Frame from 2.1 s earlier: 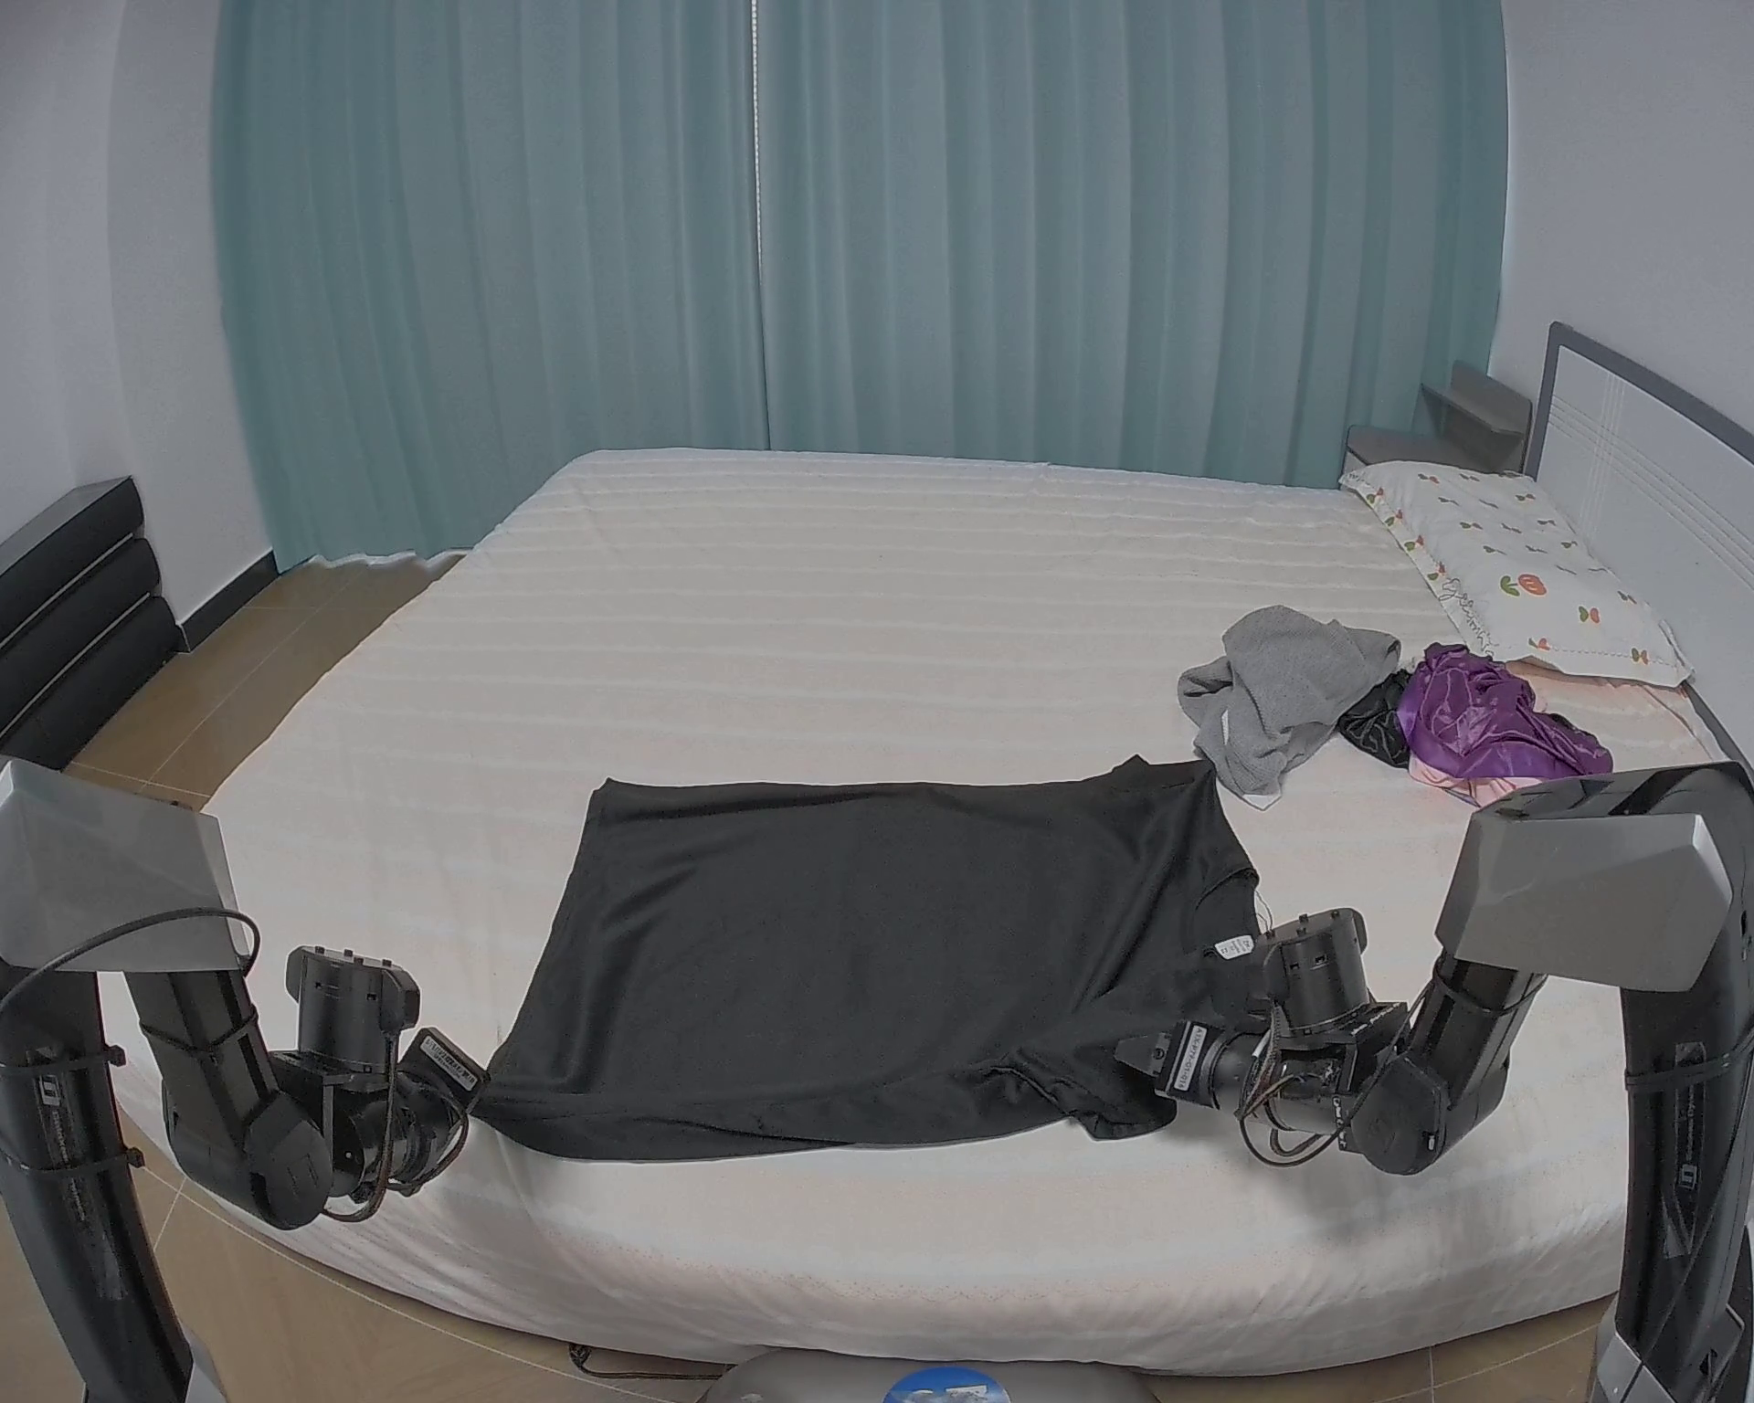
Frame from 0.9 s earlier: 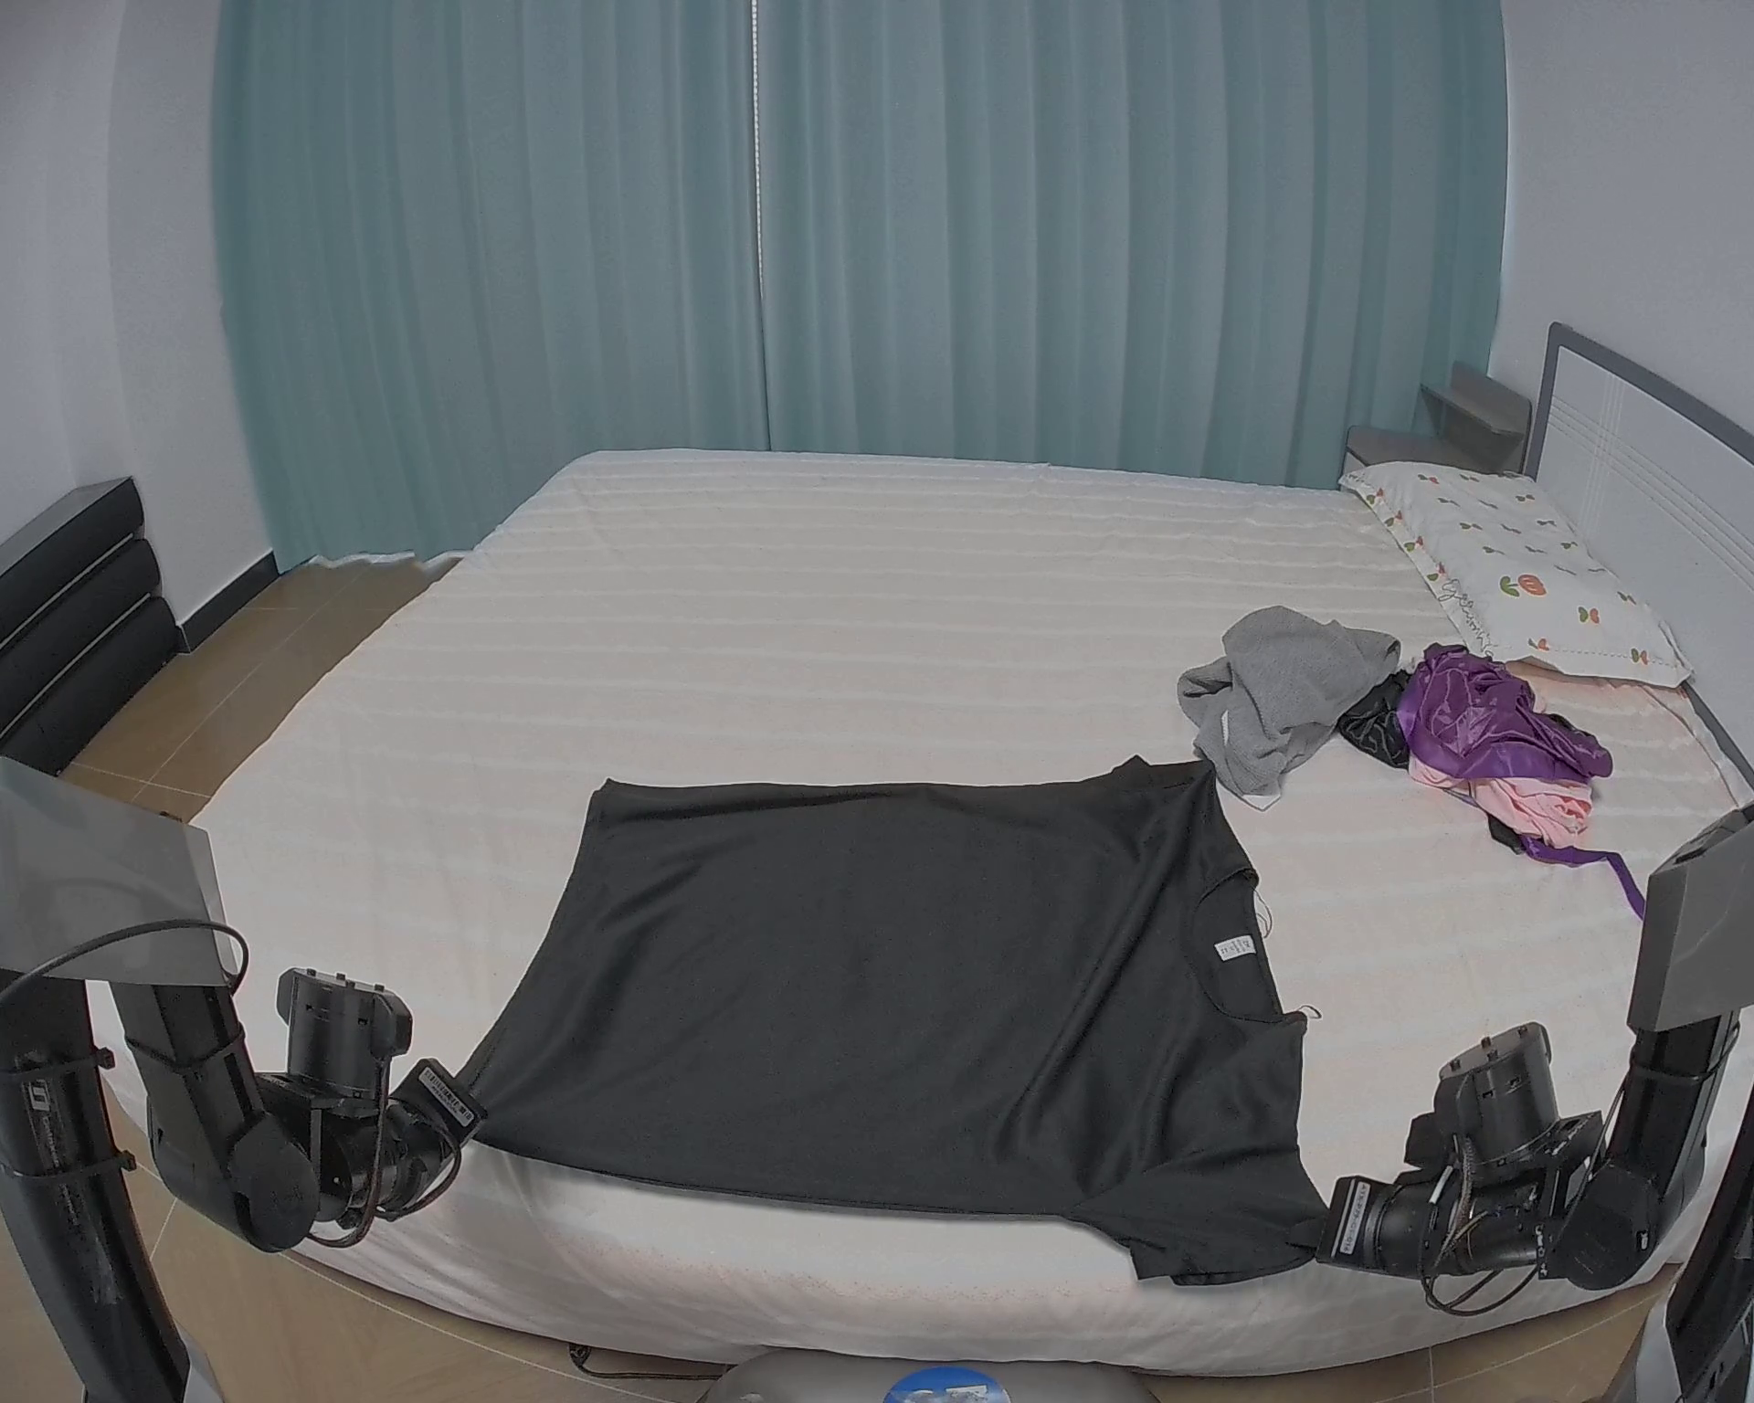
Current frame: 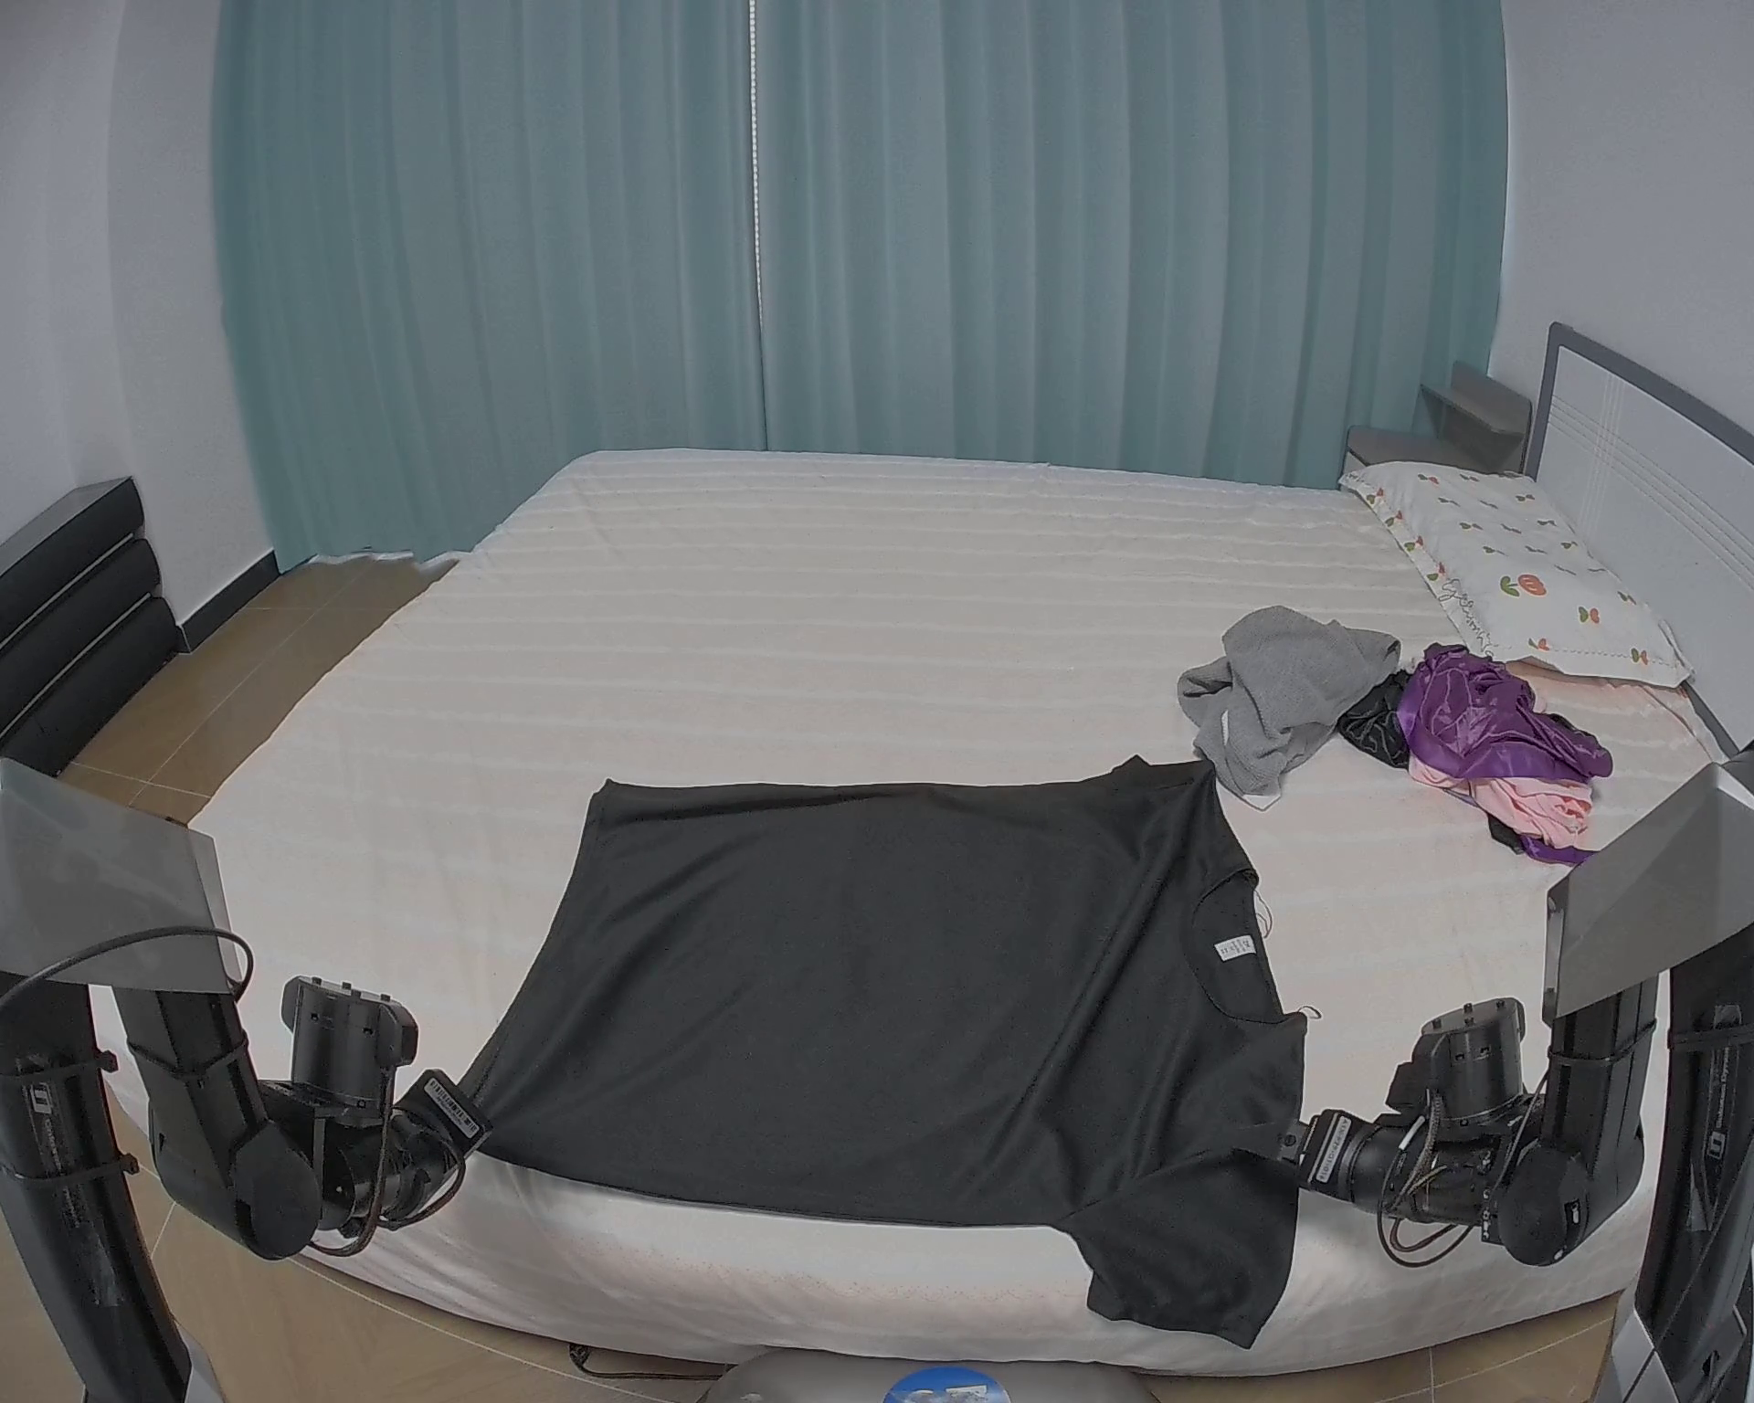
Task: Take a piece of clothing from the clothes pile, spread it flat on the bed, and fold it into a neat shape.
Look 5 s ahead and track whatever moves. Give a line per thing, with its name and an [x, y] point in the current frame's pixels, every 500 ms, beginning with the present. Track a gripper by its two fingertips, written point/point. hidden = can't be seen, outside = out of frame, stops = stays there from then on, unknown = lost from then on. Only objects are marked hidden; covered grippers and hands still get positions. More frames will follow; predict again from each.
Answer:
black T-shirt: [910, 1017] [915, 1020] [922, 1024] [923, 1028] [921, 1030] [924, 1030] [971, 1030] [990, 1032] [992, 1058] stops
robot's left gripper: [461, 1140]/[465, 1135] [451, 1179]/[455, 1174] [450, 1190]/[454, 1185] [437, 1194]/[477, 1155] [412, 1175]/[485, 1090] [410, 1167]/[480, 1080] [408, 1168]/[478, 1080] [414, 1164]/[481, 1074] [430, 1152]/[500, 1062] [488, 1028]/[556, 933] [567, 846]/[634, 758]
robot's right gripper: [1242, 1139]/[1329, 1175] [1302, 1144]/[1306, 1147] [1336, 1161]/[1341, 1163] [1294, 1154]/[1350, 1179] [1283, 1116]/[1347, 1175] [1289, 1107]/[1348, 1173] stops

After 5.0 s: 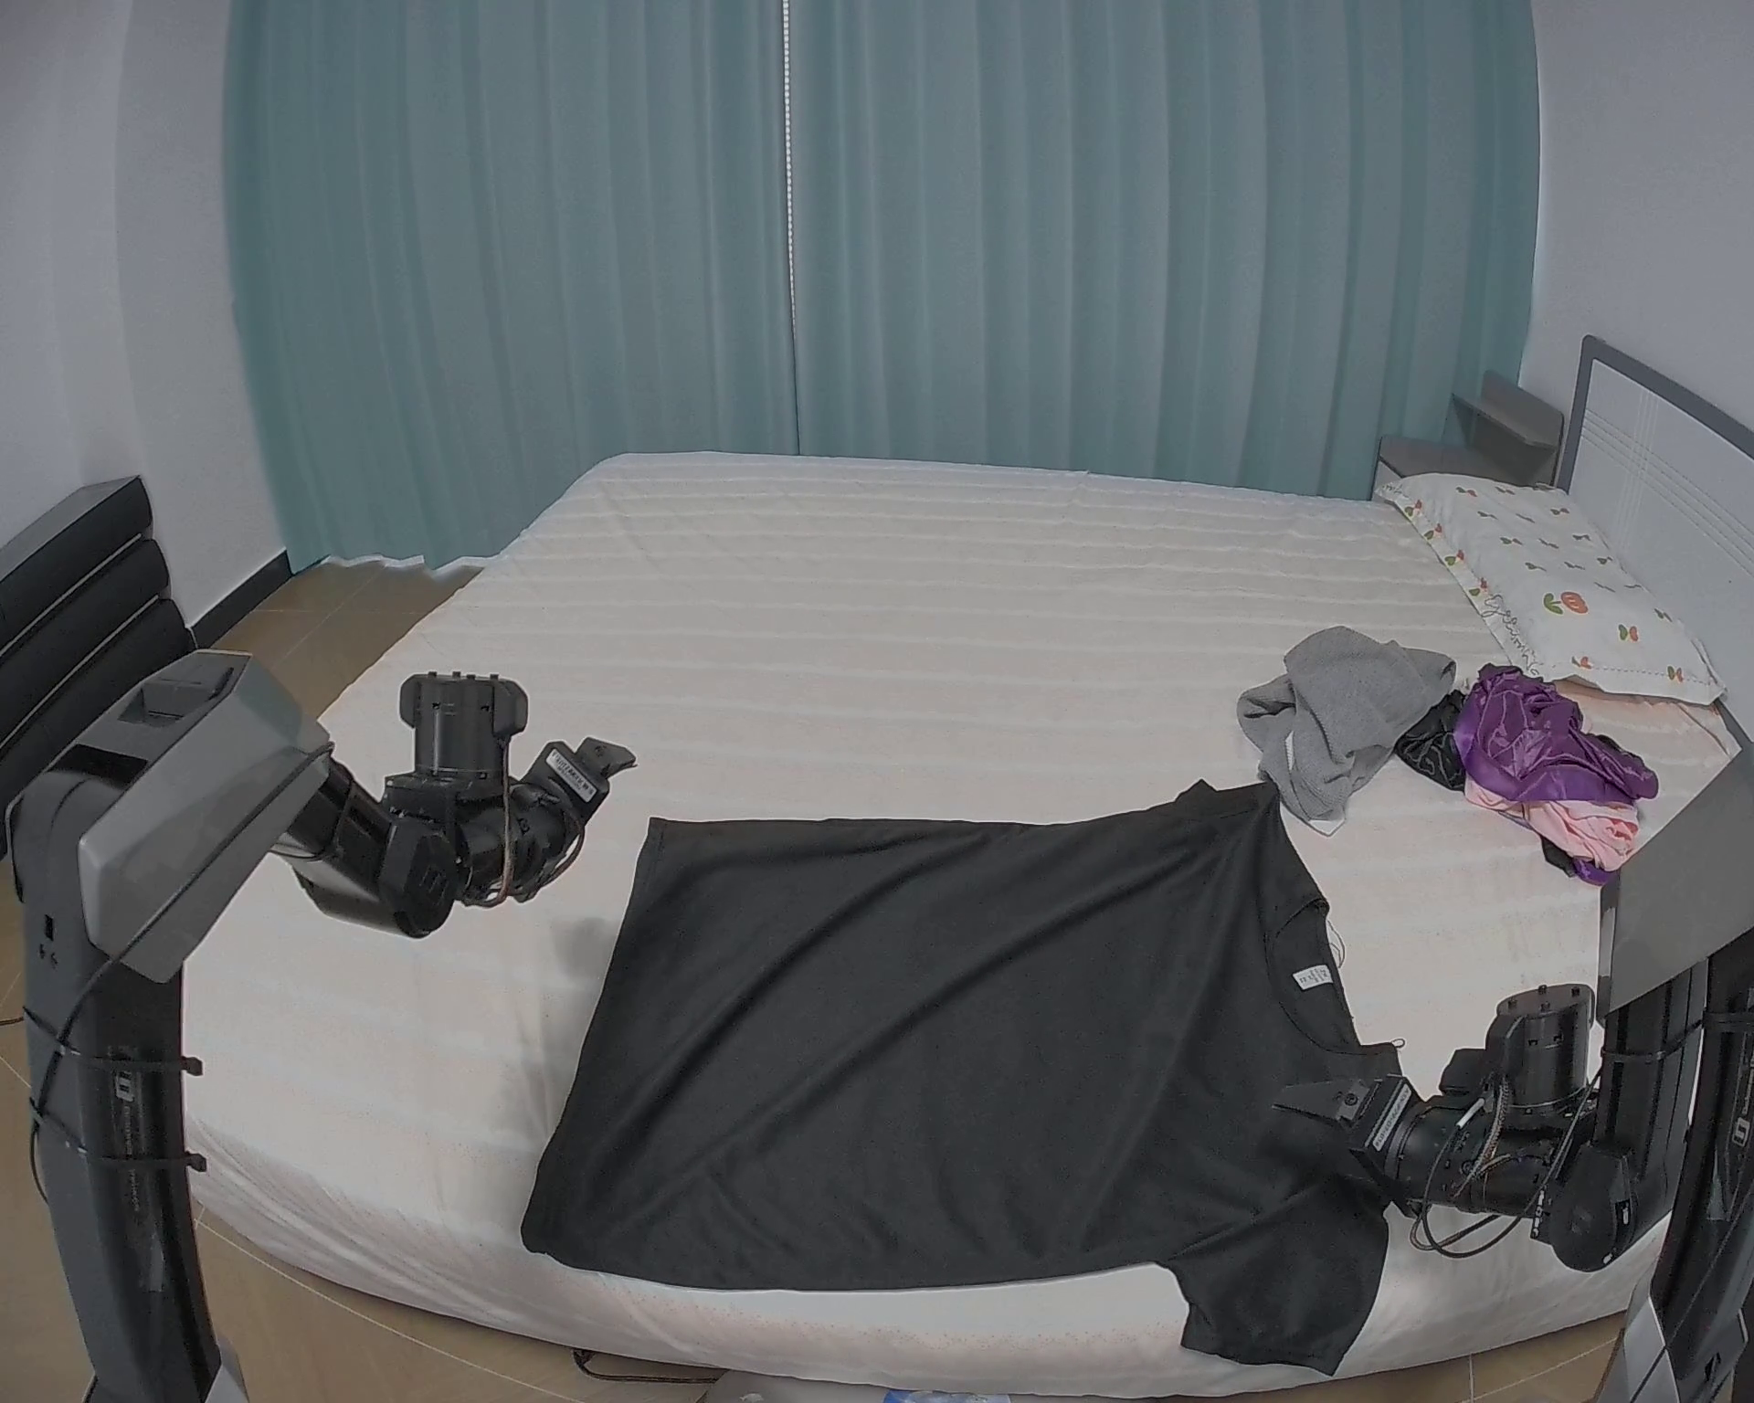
robot's left gripper: [563, 853]/[629, 763] [600, 853]/[672, 783] [617, 872]/[693, 810] [650, 847]/[655, 843] [619, 814]/[623, 811] [601, 809]/[605, 806] stops
robot's right gripper: [1283, 1100]/[1343, 1166] [1279, 1101]/[1339, 1166] [1276, 1101]/[1336, 1167] [1273, 1102]/[1333, 1167] [1273, 1102]/[1333, 1167] [1274, 1050]/[1333, 1117] [1236, 902]/[1301, 964] [1228, 800]/[1292, 864] [1229, 778]/[1293, 839] [1258, 814]/[1266, 822] [1299, 767]/[1303, 770]

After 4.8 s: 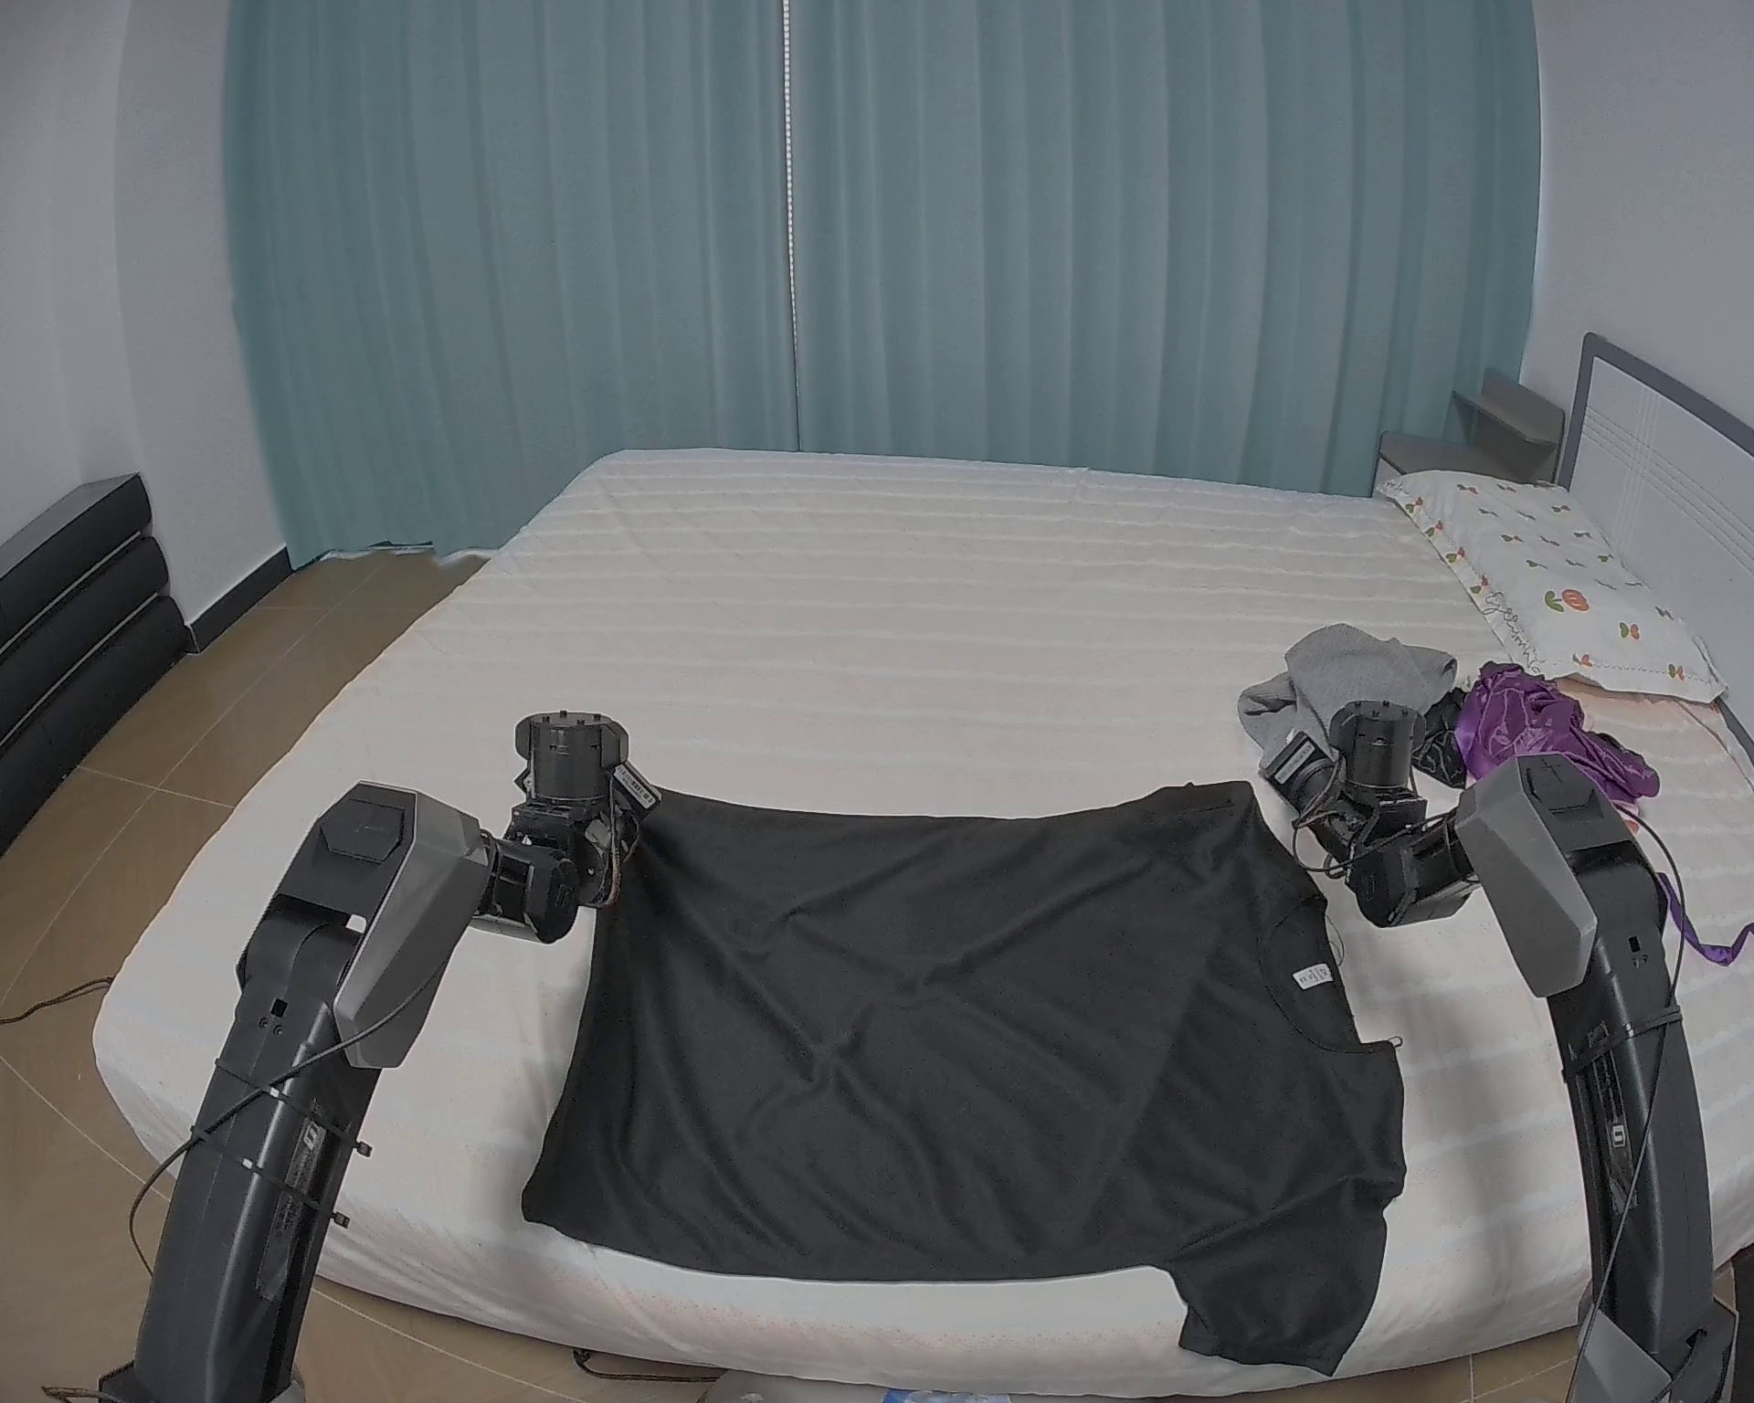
black T-shirt: [981, 1055] [981, 1055] [981, 1055] [986, 1037] [988, 1028] [989, 1027] [989, 1030] [989, 1030] [989, 1029] [988, 1005] [974, 970]
robot's left gripper: [605, 801]/[609, 797] [605, 801]/[609, 797] [606, 802]/[610, 798] [606, 799]/[610, 795] [594, 774]/[598, 770] [599, 812]/[626, 787] [565, 858]/[633, 786] [545, 917]/[615, 830] [496, 1133]/[574, 1035] [485, 1208]/[558, 1105] [496, 1197]/[565, 1090]
robot's right gripper: [1295, 767]/[1298, 770] [1258, 784]/[1293, 819] [1249, 814]/[1276, 840] [1295, 770]/[1299, 773] [1310, 740]/[1313, 743] [1269, 770]/[1306, 805] [1271, 805]/[1336, 867] [1304, 863]/[1367, 935] [1342, 1037]/[1403, 1109] [1364, 1094]/[1414, 1170] [1362, 1095]/[1413, 1170]

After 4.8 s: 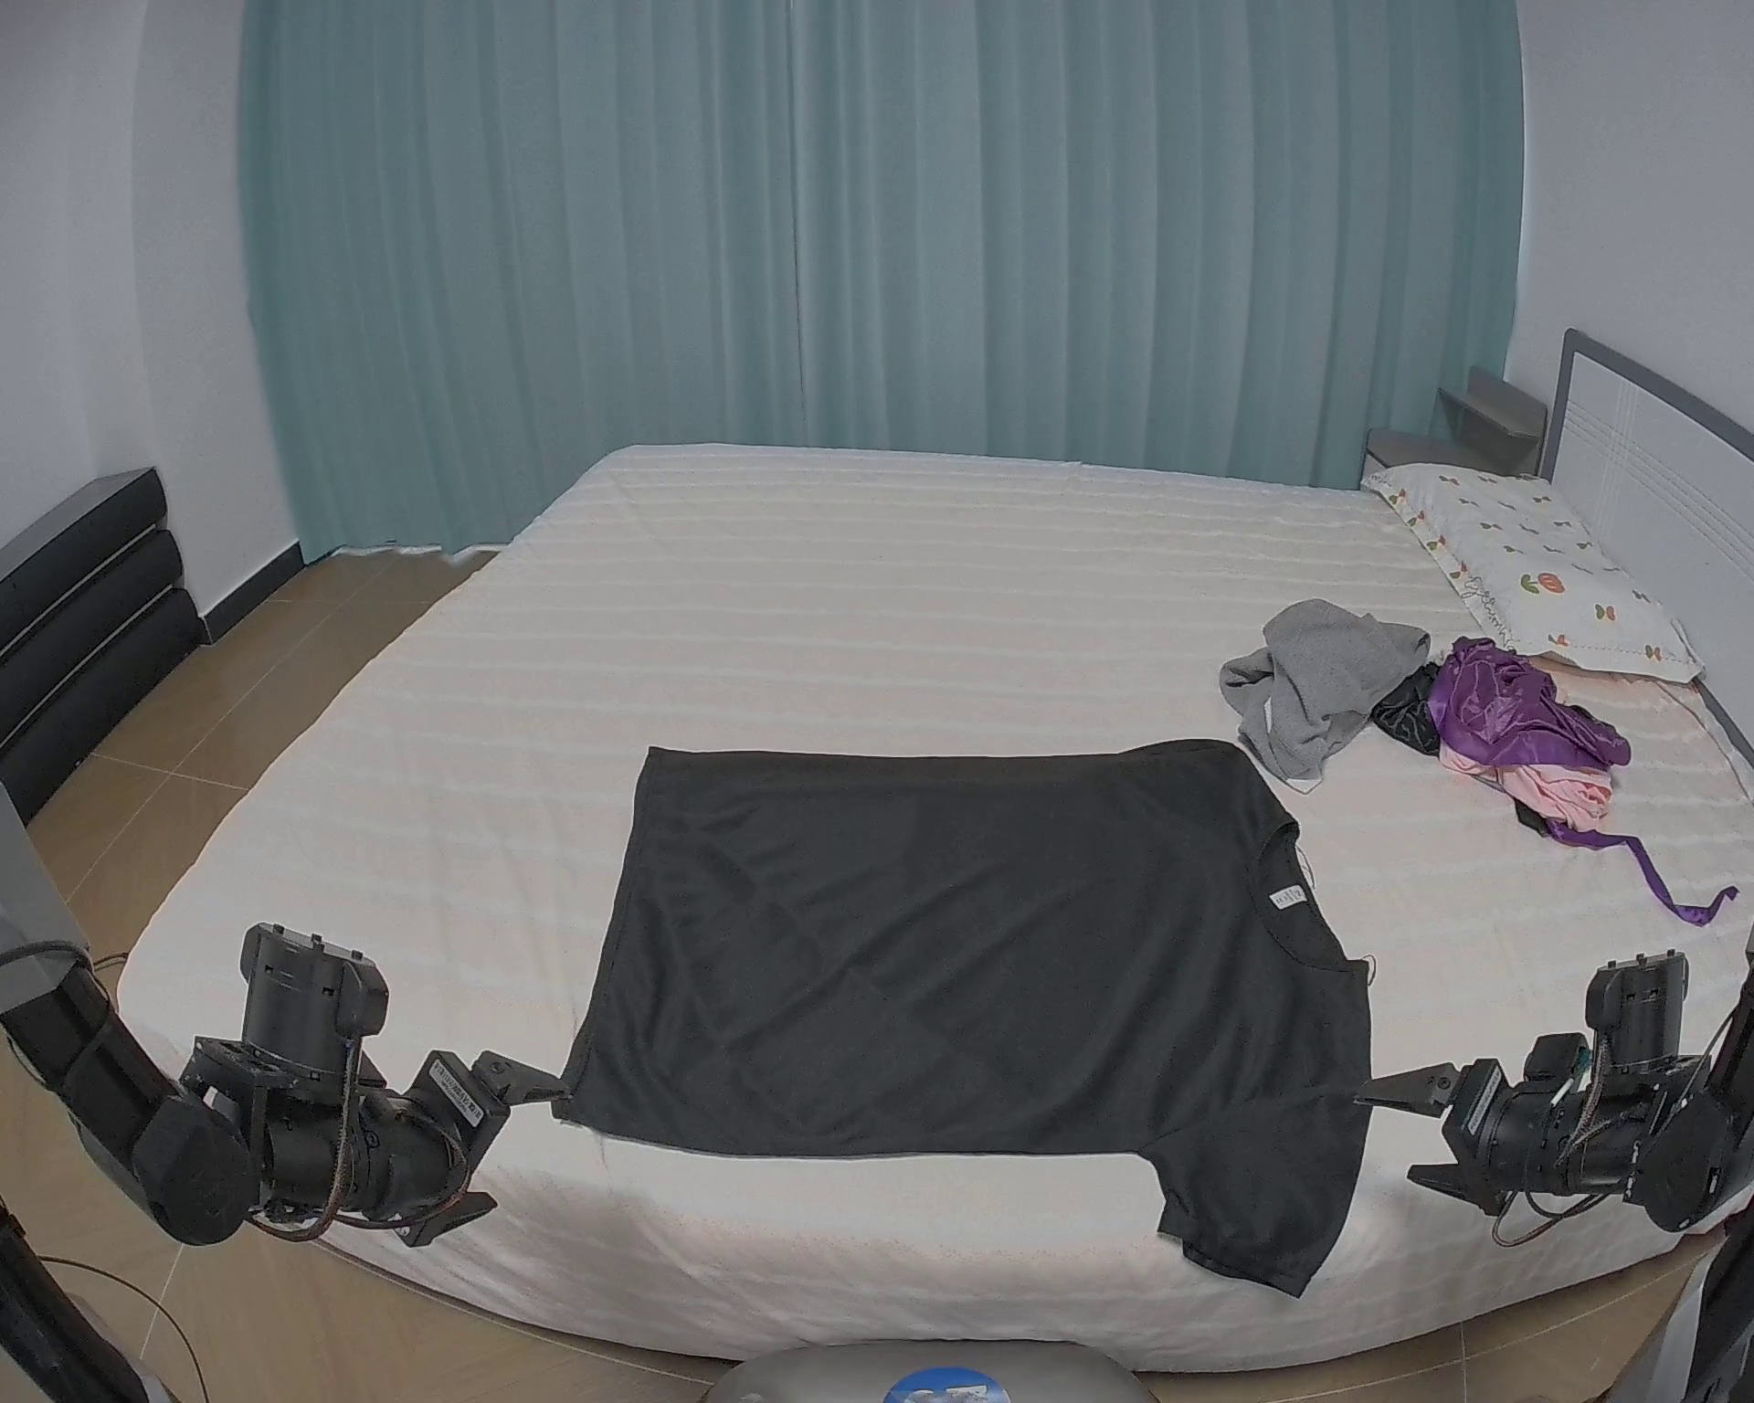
black T-shirt: [987, 970] [955, 970] [929, 972] [926, 978] stops
robot's left gripper: [491, 1200]/[561, 1094] [503, 1198]/[575, 1093] [491, 1146]/[571, 1055] [464, 1132]/[558, 1070] [469, 1103]/[555, 1044] [477, 1103]/[481, 1100] [458, 1102]/[463, 1098] stops
robot's right gripper: [1364, 1095]/[1414, 1170] [1362, 1095]/[1412, 1170] [1362, 1095]/[1413, 1169] [1358, 1100]/[1410, 1173] [1355, 1101]/[1408, 1173] [1345, 1109]/[1406, 1176] [1292, 1063]/[1362, 1123] [1235, 1064]/[1303, 1111] [1270, 1033]/[1274, 1036] [1235, 996]/[1305, 1046] [1240, 1082]/[1320, 1120]

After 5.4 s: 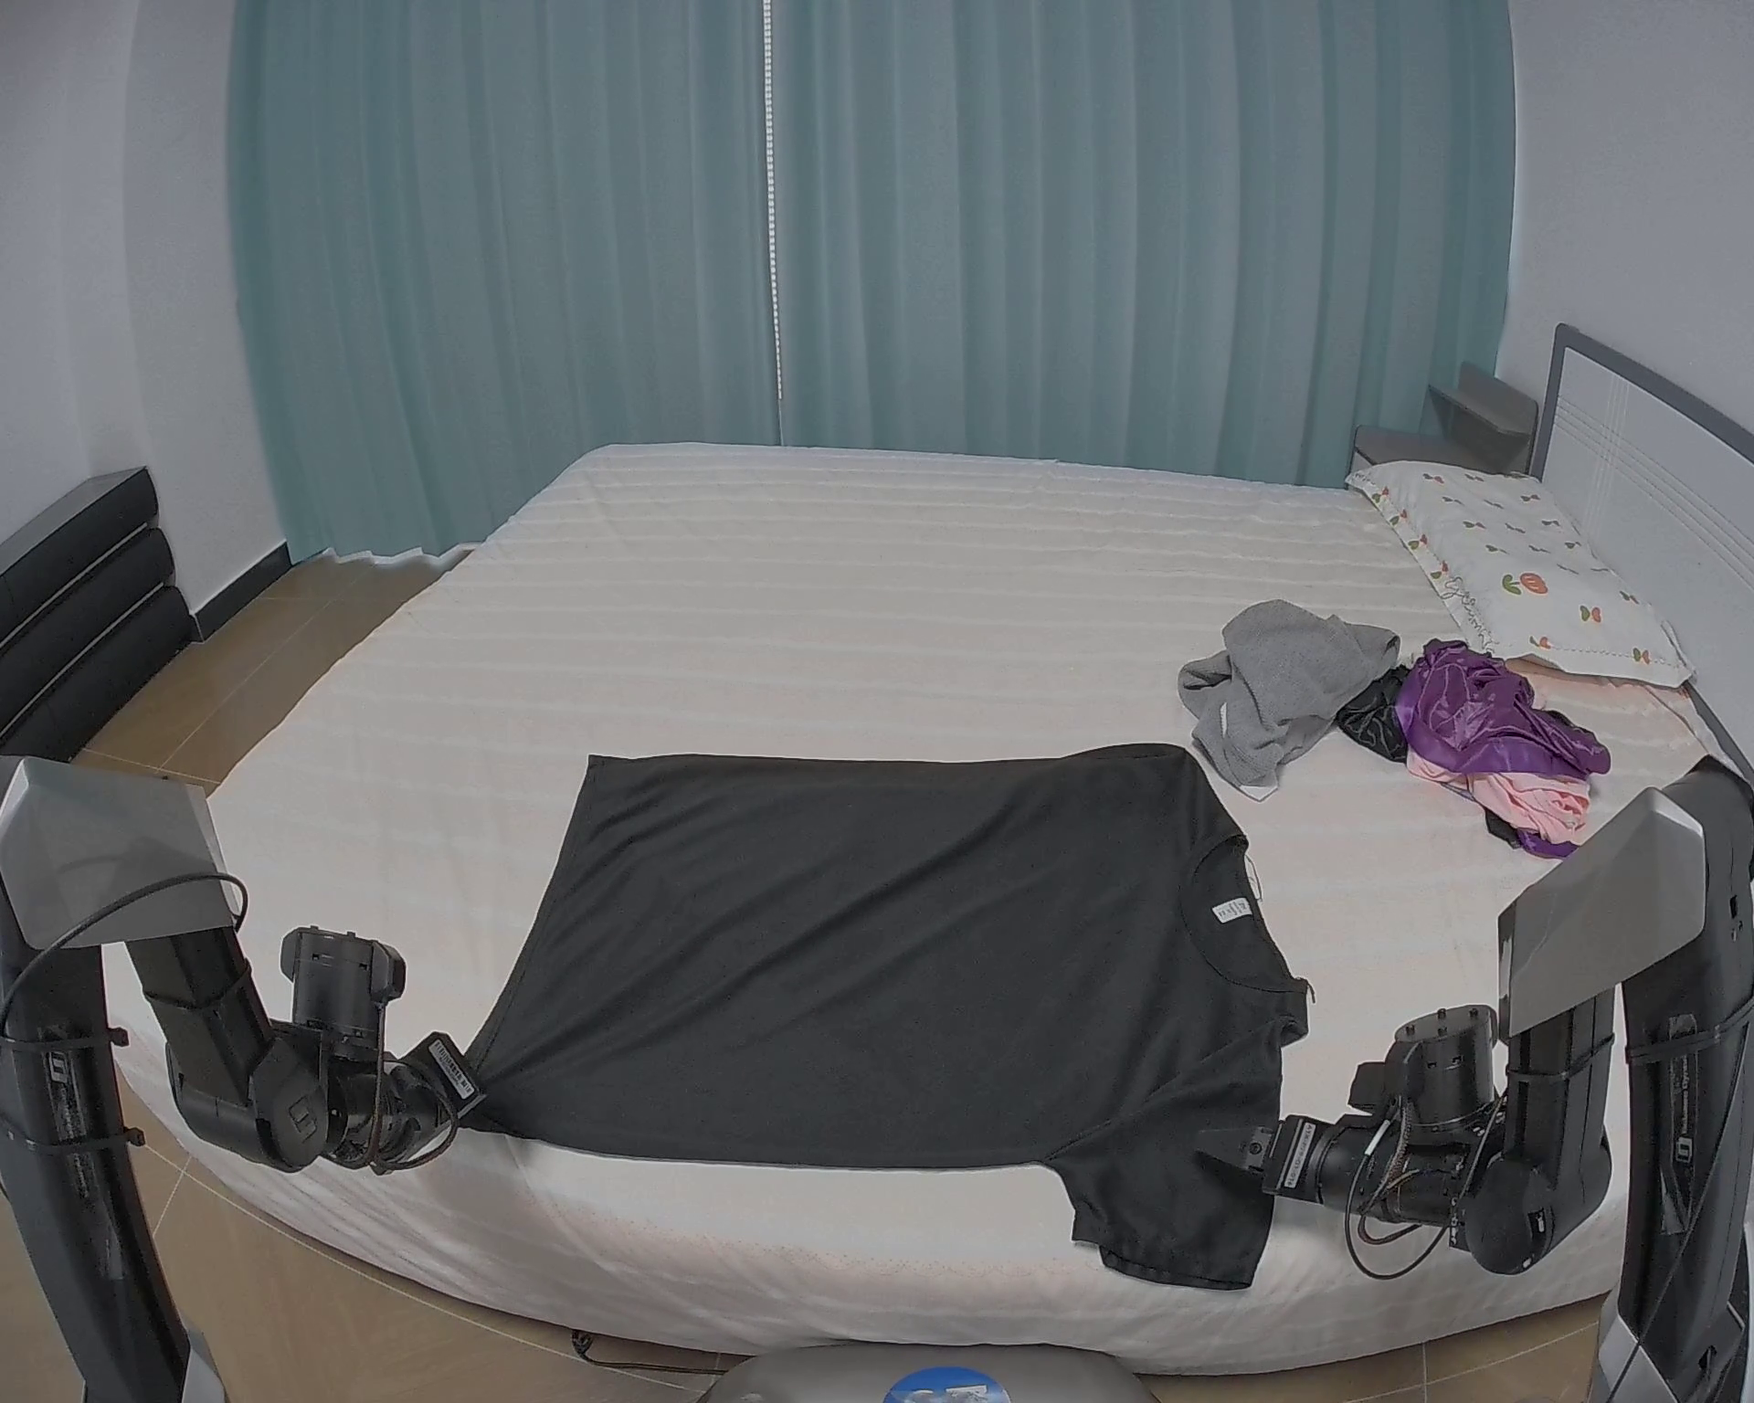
black T-shirt: [913, 976] [913, 976] [918, 978] [921, 992] [925, 1016] [932, 1049] [935, 1073] [937, 1097] [940, 1126] [940, 1093] [940, 1058]
robot's left gripper: [458, 1105]/[462, 1102] [458, 1108]/[463, 1104] [458, 1106]/[463, 1102] [448, 1133]/[453, 1129] [431, 1151]/[436, 1147] [424, 1196]/[430, 1194] [418, 1228]/[424, 1228] [414, 1257]/[421, 1257] [399, 1294]/[405, 1295] [389, 1226]/[396, 1226] [410, 1126]/[416, 1123]
robot's right gripper: [1205, 1139]/[1291, 1163] [1204, 1126]/[1273, 1148] [1283, 1161]/[1287, 1162] [1306, 1178]/[1310, 1180] [1327, 1222]/[1332, 1224] [1356, 1266]/[1362, 1267] [1368, 1278]/[1373, 1278] [1377, 1301]/[1383, 1301] [1396, 1325]/[1402, 1324] [1398, 1252]/[1403, 1251] [1375, 1147]/[1380, 1148]

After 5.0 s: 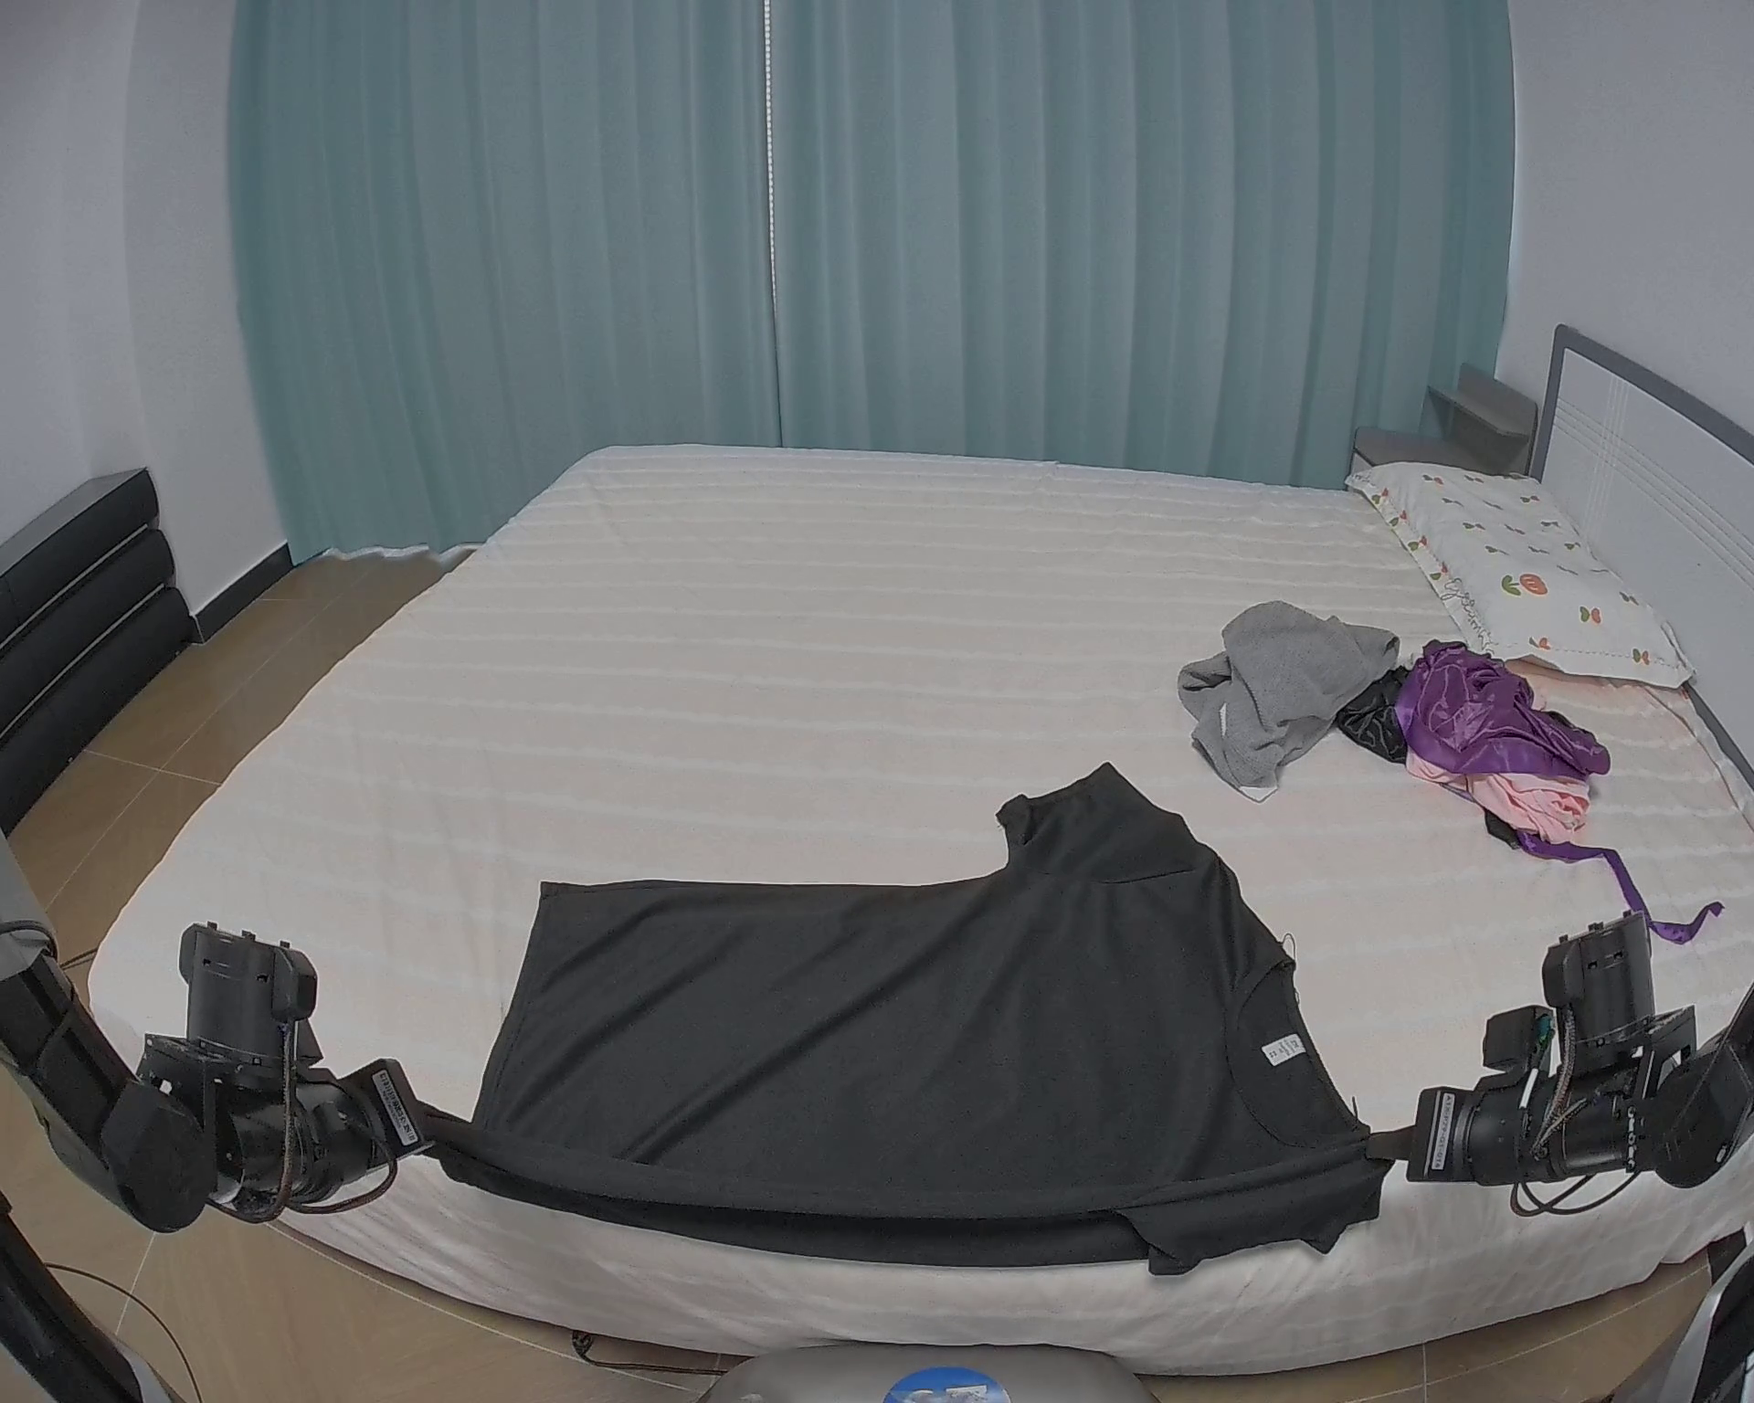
black T-shirt: [940, 1058] [940, 1053] [940, 1049] [939, 1048] [937, 1047] [937, 1047] [937, 1047] [938, 1072] [940, 1093] stops
robot's left gripper: [410, 1126]/[416, 1123] [402, 1123]/[407, 1121] [423, 1110]/[429, 1107] [447, 1086]/[453, 1083] [473, 1088]/[485, 1081] [440, 1115]/[529, 1048] [424, 1113]/[504, 1034] [435, 1134]/[514, 1055] [471, 1192]/[569, 1124] [483, 1162]/[581, 1094] [449, 1100]/[515, 1005]
robot's right gripper: [1375, 1147]/[1380, 1148] [1381, 1131]/[1386, 1132] [1367, 1101]/[1372, 1101] [1330, 1076]/[1335, 1078] [1307, 1084]/[1313, 1086] [1256, 1056]/[1339, 1098] [1269, 1036]/[1335, 1095] [1269, 1056]/[1333, 1115] [1266, 1058]/[1330, 1117] stops

